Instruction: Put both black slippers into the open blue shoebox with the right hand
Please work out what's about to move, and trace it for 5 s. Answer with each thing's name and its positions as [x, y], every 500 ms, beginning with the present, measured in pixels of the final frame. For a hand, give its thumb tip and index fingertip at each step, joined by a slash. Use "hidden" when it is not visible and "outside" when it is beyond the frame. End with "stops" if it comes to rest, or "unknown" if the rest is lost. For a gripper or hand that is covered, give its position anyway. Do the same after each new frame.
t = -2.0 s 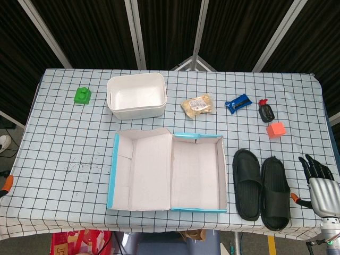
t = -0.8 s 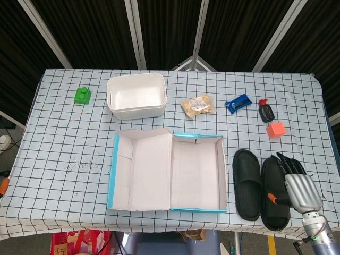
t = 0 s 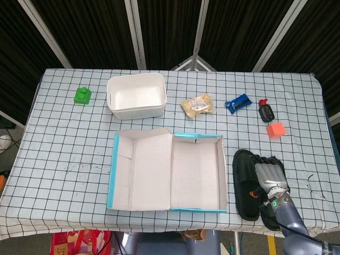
black slipper: [247, 184] [247, 184] [244, 186] [242, 184] [247, 180] [244, 177] [230, 179] [210, 180] [193, 177] [195, 165] [193, 169]
right robot hand: [251, 193]/[250, 157] [249, 188]/[248, 156] [246, 182]/[247, 158] [246, 175]/[248, 159] [252, 171]/[254, 155] [250, 169]/[252, 152] [238, 172]/[240, 155] [218, 175]/[220, 159] [201, 172]/[205, 157] [203, 160]/[208, 148] [201, 165]/[206, 151]

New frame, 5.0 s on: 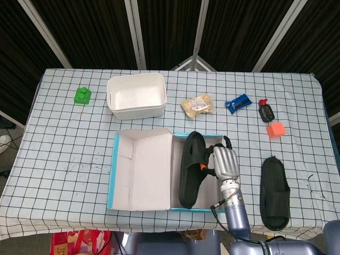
black slipper: [193, 169] [192, 172] [189, 174] [190, 175] [192, 174] [192, 175] [191, 176] [191, 177] [190, 177] [190, 180] [189, 182]
right robot hand: [201, 165]/[206, 151] [199, 168]/[203, 156] [196, 171]/[200, 159] [198, 168]/[201, 158] [199, 171]/[202, 160] [199, 174]/[202, 160] [200, 176]/[202, 160] [200, 177]/[201, 161] [198, 178]/[199, 162] [198, 179]/[199, 162] [198, 183]/[200, 154]

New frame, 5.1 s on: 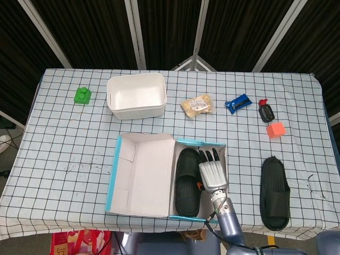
right robot hand: [198, 183]/[200, 151] [200, 182]/[198, 149] [202, 172]/[202, 145] [290, 156]/[294, 127] [337, 193]/[339, 161] [326, 205]/[332, 172] [304, 216]/[310, 182] [285, 220]/[287, 187] [278, 221]/[280, 190] [276, 217]/[278, 186] [274, 218]/[274, 189]

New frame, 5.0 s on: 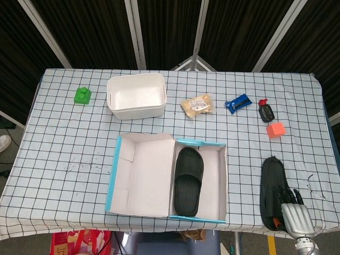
black slipper: [275, 193] [275, 193] [274, 195] [274, 188] [263, 180] [232, 186] [215, 185] [211, 179] [214, 179] [218, 181] [216, 181]
open blue shoebox: [167, 178] [167, 178] [167, 178] [167, 178] [167, 178] [167, 178] [167, 178] [168, 178] [170, 176] [173, 175] [174, 176]
right robot hand: [274, 218]/[274, 189] [271, 218]/[271, 186] [271, 216]/[269, 187] [275, 210]/[273, 178] [268, 205]/[266, 167] [243, 211]/[239, 170] [223, 208]/[221, 171] [215, 200]/[216, 167] [216, 199]/[218, 168] [219, 202]/[219, 172] [216, 202]/[215, 172]

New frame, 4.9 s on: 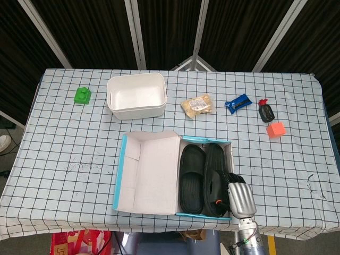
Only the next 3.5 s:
right robot hand: [216, 202]/[216, 172] [215, 205]/[211, 175] [215, 205]/[210, 177] [215, 203]/[211, 174] [217, 205]/[212, 172] [218, 207]/[213, 170] [223, 204]/[220, 168] [231, 193]/[232, 166]

